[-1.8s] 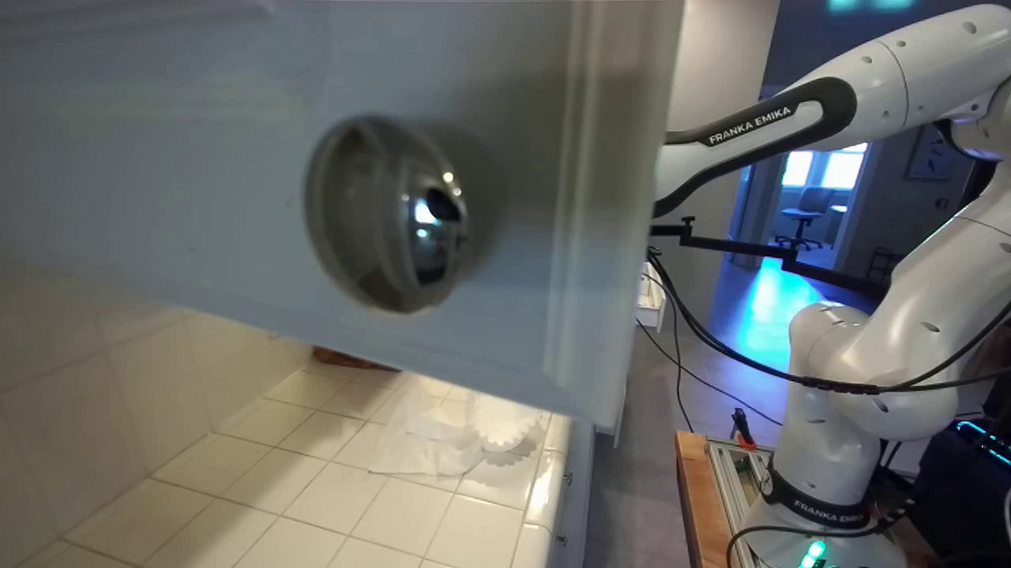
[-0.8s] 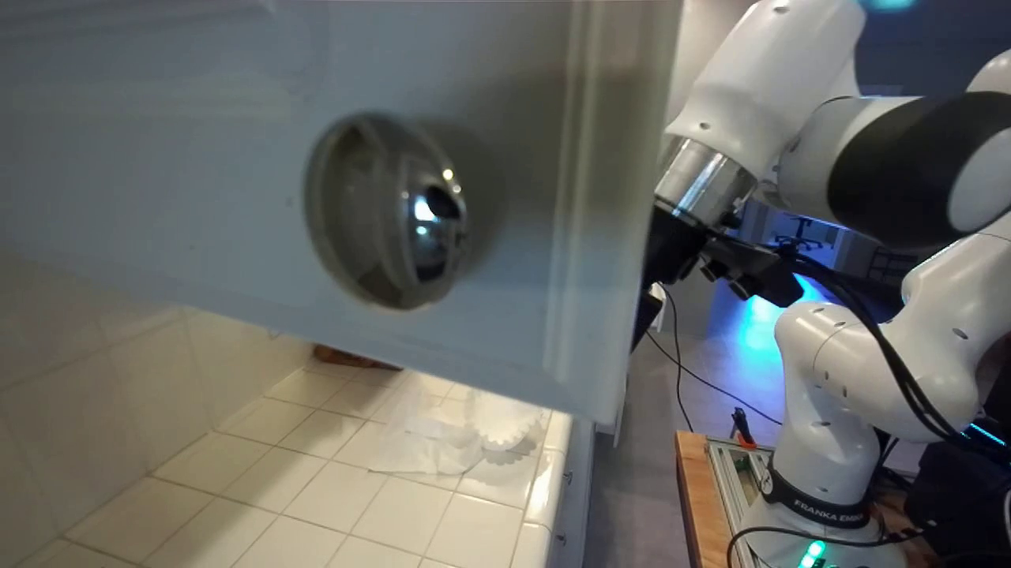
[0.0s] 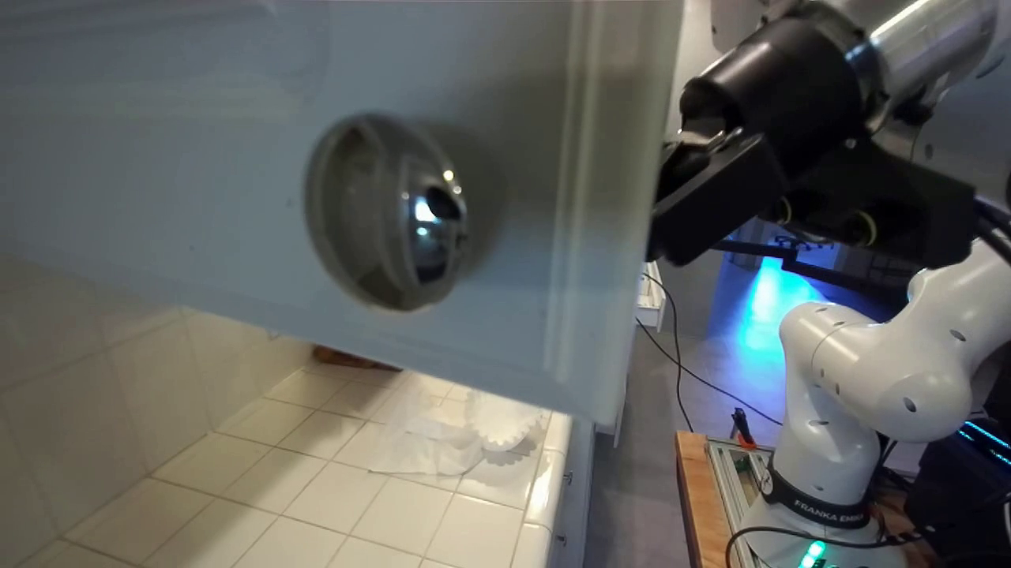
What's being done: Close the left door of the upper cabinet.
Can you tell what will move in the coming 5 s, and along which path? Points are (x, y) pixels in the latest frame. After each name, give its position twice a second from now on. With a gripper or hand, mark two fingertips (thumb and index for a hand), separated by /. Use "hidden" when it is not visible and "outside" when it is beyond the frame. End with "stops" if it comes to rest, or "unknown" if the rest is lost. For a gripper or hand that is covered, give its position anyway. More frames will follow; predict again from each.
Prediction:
gripper: (540, 247)/(557, 293) (571, 108)/(648, 128) outside outside outside outside outside outside outside outside outside

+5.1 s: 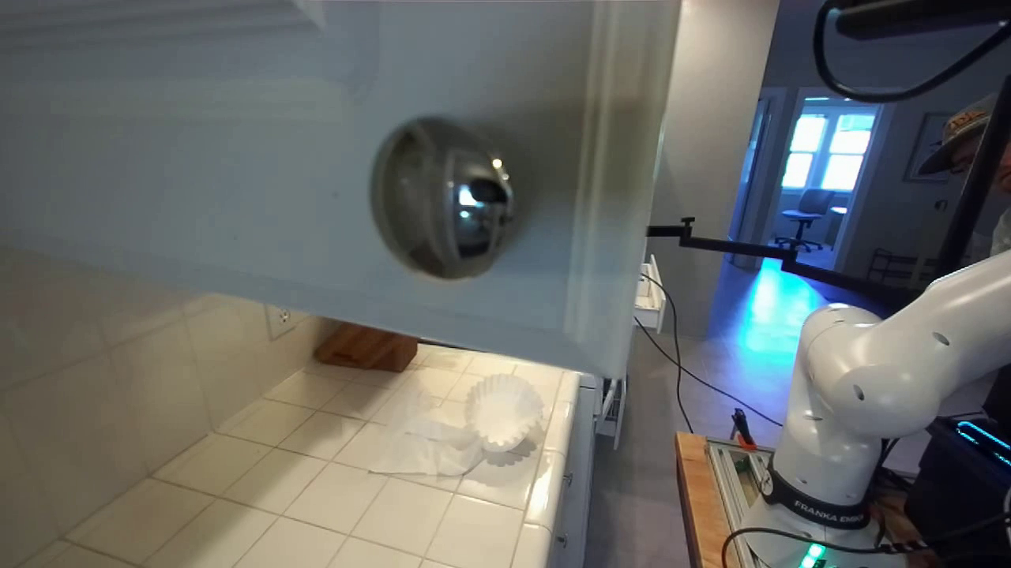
white cabinet door with silver knob: (351, 156) (336, 138) (320, 123) (302, 116) (288, 109) (277, 104) (272, 104) (289, 111) (309, 119) (329, 127) (341, 136)
operator's hand: outside outside (999, 241)/(978, 252) (974, 245)/(953, 262) (941, 251)/(920, 266) (906, 258)/(885, 273) (906, 262)/(884, 276) (925, 257)/(906, 273) (947, 252)/(931, 269) (969, 246)/(956, 265) outside

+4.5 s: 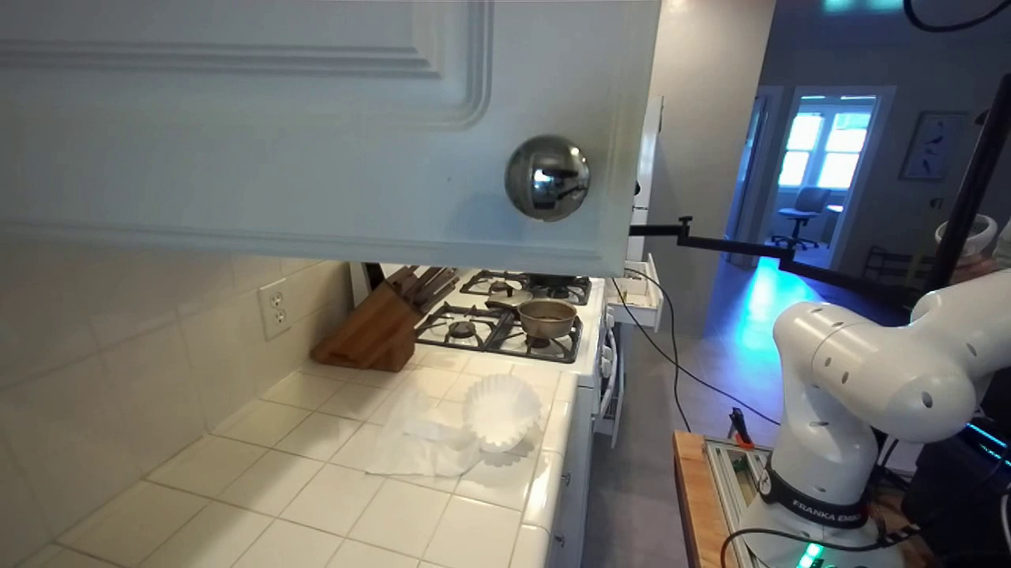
white cabinet door with silver knob: (330, 128) (341, 136) (341, 135) (339, 134) (336, 131) (328, 128) (304, 119) (288, 112) (274, 108) (260, 106) (245, 106)
operator's hand: (970, 246)/(957, 265) outside outside outside outside (1000, 233)/(979, 238) (974, 244)/(953, 258) (935, 243)/(913, 256) (906, 245)/(886, 258) (881, 249)/(862, 260) (869, 257)/(848, 266)

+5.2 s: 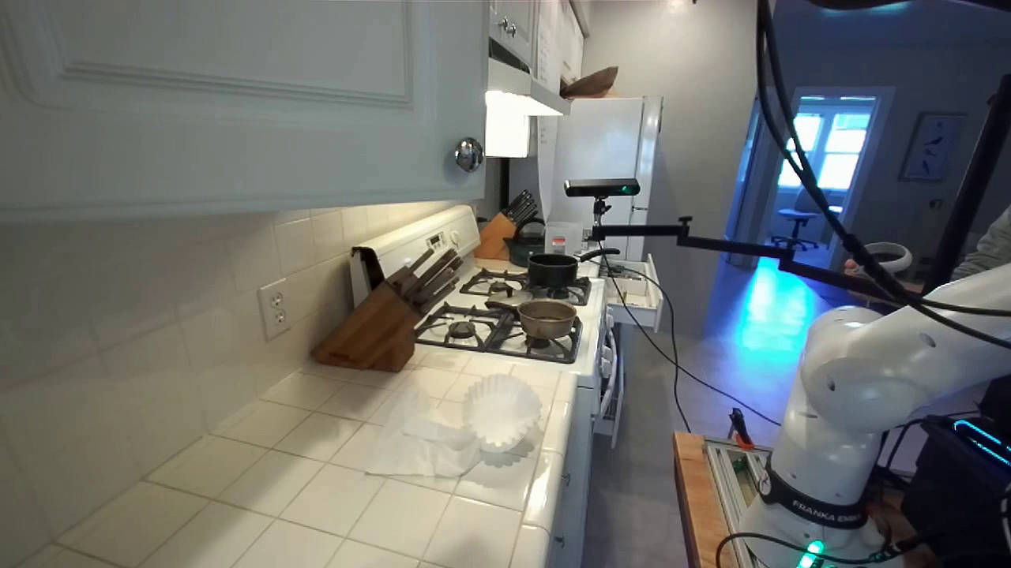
operator's hand: (866, 260)/(845, 270) (863, 268)/(841, 282) (870, 259)/(847, 270) (887, 238)/(867, 246) (903, 235)/(883, 246) (912, 239)/(893, 252) (919, 247)/(900, 260) (924, 254)/(905, 268) (900, 251)/(878, 262) (872, 256)/(850, 265) (867, 262)/(845, 271)

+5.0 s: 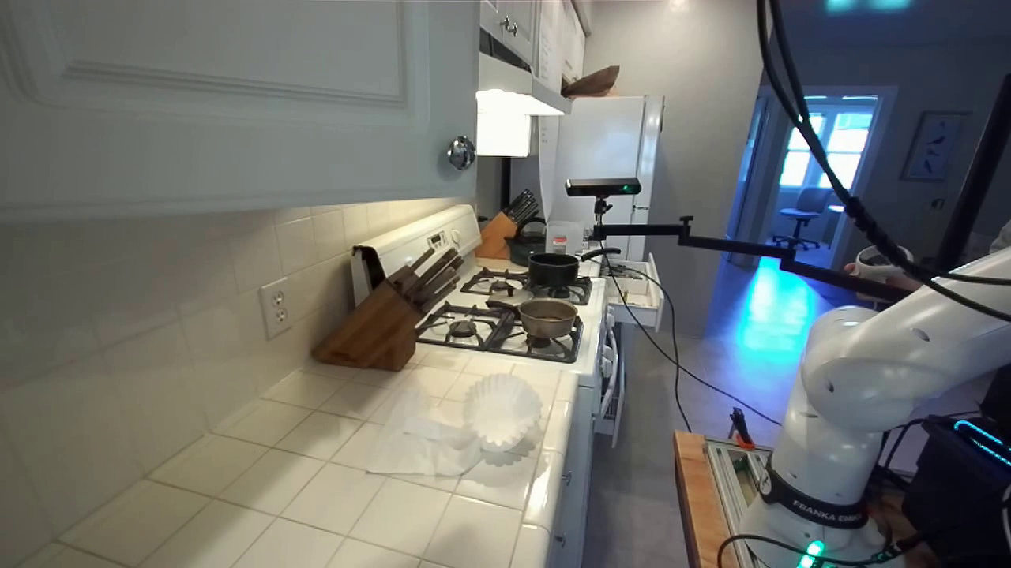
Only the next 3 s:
white cabinet door with silver knob: (234, 106) (227, 104) (215, 104) (196, 103) (177, 102) (161, 101) (161, 101)
operator's hand: (867, 262)/(845, 271) (853, 267)/(830, 277) (847, 272)/(825, 288) (873, 257)/(851, 272) (899, 242)/(878, 256) (931, 234)/(910, 247) (979, 248)/(959, 265)

